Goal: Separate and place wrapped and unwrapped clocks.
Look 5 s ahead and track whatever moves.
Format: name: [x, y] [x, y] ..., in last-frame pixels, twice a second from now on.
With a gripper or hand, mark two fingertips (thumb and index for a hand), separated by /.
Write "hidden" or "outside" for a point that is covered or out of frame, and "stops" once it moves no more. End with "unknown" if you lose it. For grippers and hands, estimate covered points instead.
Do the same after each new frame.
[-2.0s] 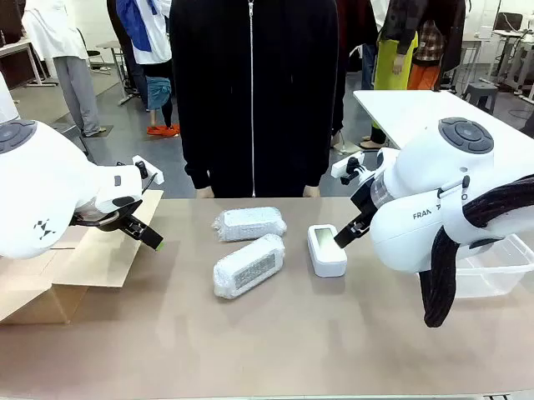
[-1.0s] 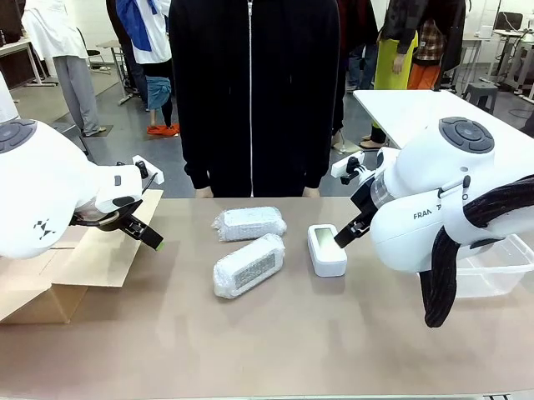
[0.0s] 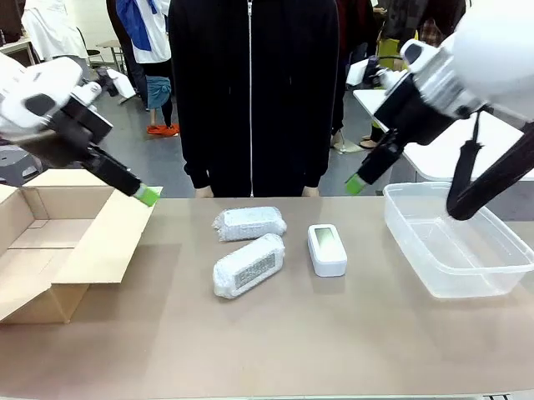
hand on the left: [211, 207]/[205, 216] [210, 207]/[204, 216] [210, 207]/[204, 216] [210, 207]/[204, 216] [210, 207]/[204, 216] [209, 207]/[204, 216] [201, 208]/[195, 217] [198, 208]/[192, 217] [202, 208]/[197, 217] [206, 207]/[201, 216] [208, 206]/[202, 215]
hand on the right: [303, 206]/[309, 215] [302, 206]/[308, 215] [302, 206]/[308, 215] [302, 205]/[308, 214] [303, 202]/[311, 212] [308, 186]/[326, 203] [310, 174]/[335, 194] [307, 173]/[333, 193] [306, 175]/[329, 197] [304, 177]/[326, 200] [302, 176]/[324, 199]
robot's left gripper: [155, 202]/[137, 185] [98, 182]/[84, 160] [67, 174]/[51, 153] stops
robot's right gripper: [366, 169]/[349, 190] [398, 153]/[388, 180] [420, 140]/[407, 165] stops

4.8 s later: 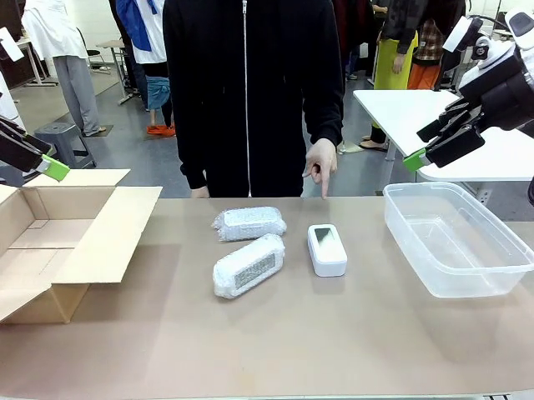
robot's right gripper: [421, 139]/[407, 165] [421, 139]/[407, 165] [419, 141]/[405, 165] [380, 179]/[341, 188] [373, 213]/[331, 215] [367, 230]/[326, 234] [357, 239]/[319, 242] [352, 240]/[315, 240] [346, 243]/[309, 242] [345, 252]/[309, 252] [340, 255]/[314, 255]

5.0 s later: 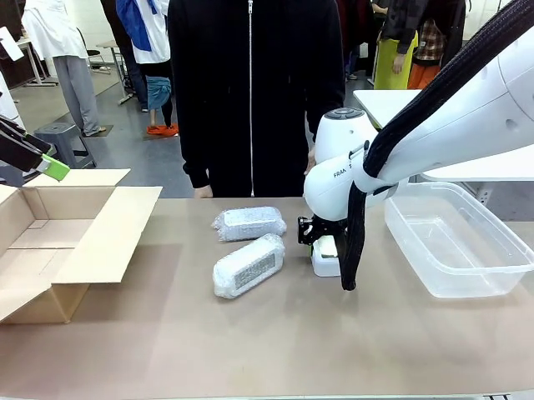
white digital clock: [329, 251] [334, 228] [338, 199] [336, 157] [334, 156] [334, 157] [339, 155] [363, 163] [415, 186] [456, 207] [452, 222]
hand on the right: [305, 174]/[325, 198] [303, 144]/[319, 162] [302, 134]/[313, 148] [304, 197]/[310, 207] [303, 202]/[309, 212] stops
robot's right gripper: [340, 255]/[314, 255] [342, 253]/[313, 253] [359, 197]/[325, 200] [354, 154]/[317, 158] [354, 155]/[316, 159] [354, 155]/[316, 159] [354, 155]/[316, 159] [411, 145]/[371, 148] [478, 170]/[440, 168] [472, 215]/[437, 210] [470, 230]/[436, 224]

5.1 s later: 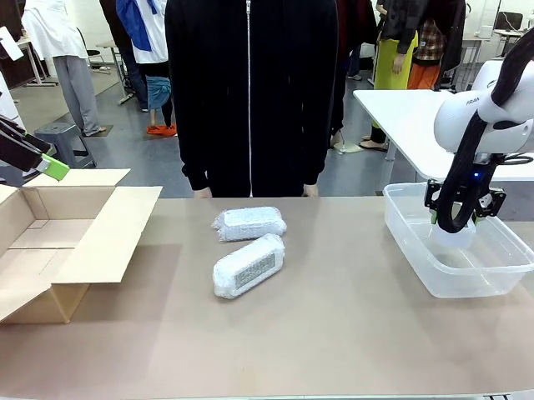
white digital clock: [451, 225] [451, 247] stops
robot's right gripper: [472, 228]/[435, 222] [474, 225]/[432, 218] [474, 226]/[432, 218] [494, 187]/[446, 184] [505, 155]/[455, 156] [502, 156]/[453, 156] [503, 155]/[453, 155] [503, 155]/[453, 155] [498, 155]/[449, 154] [395, 153]/[369, 162] [378, 158]/[375, 175]

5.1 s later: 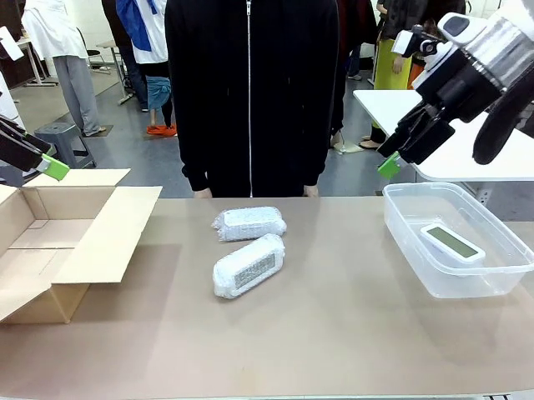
hand on the left: [211, 208]/[205, 217] [211, 208]/[205, 217] [210, 208]/[204, 217] [205, 207]/[199, 216] [199, 206]/[193, 215] [194, 207]/[189, 217] [193, 207]/[187, 216] [204, 206]/[199, 215] stops
hand on the right: [304, 204]/[310, 213] [304, 204]/[310, 213] [307, 196]/[318, 201] [293, 180]/[302, 194] [278, 165]/[285, 186] [272, 164]/[278, 188] [270, 168]/[277, 193] [271, 172]/[275, 197] stops
robot's left gripper: [65, 174]/[50, 154] [65, 174]/[50, 154] [65, 174]/[50, 154] [65, 174]/[50, 154] [65, 174]/[50, 154] [65, 174]/[50, 154] [65, 174]/[50, 154] [146, 219]/[132, 196] [212, 252]/[198, 231] [207, 252]/[192, 231] [219, 252]/[202, 232]
robot's right gripper: [382, 157]/[380, 175] [394, 147]/[391, 168] stops

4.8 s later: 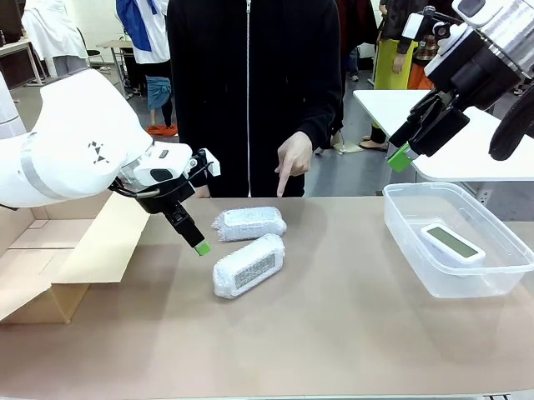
bubble-wrapped clock: [249, 266] [249, 266] [249, 266] [249, 266] [249, 266] [249, 266] [247, 260] [225, 202] [215, 177] [210, 166] [210, 165]
hand on the right: [275, 171]/[279, 198] [275, 171]/[279, 198] [277, 171]/[281, 197] [278, 171]/[282, 197] [278, 172]/[282, 197] [279, 171]/[283, 197] [279, 129]/[286, 132] [299, 167]/[305, 173] [303, 192]/[309, 200] [303, 204]/[309, 213] [303, 204]/[309, 213]
robot's left gripper: [208, 252]/[193, 231] [247, 254]/[229, 234] [258, 262]/[239, 240] [266, 272]/[247, 250] [263, 278]/[248, 258] [258, 272]/[250, 262] [258, 270]/[248, 257] [241, 211]/[229, 197] [223, 174]/[210, 159] stops

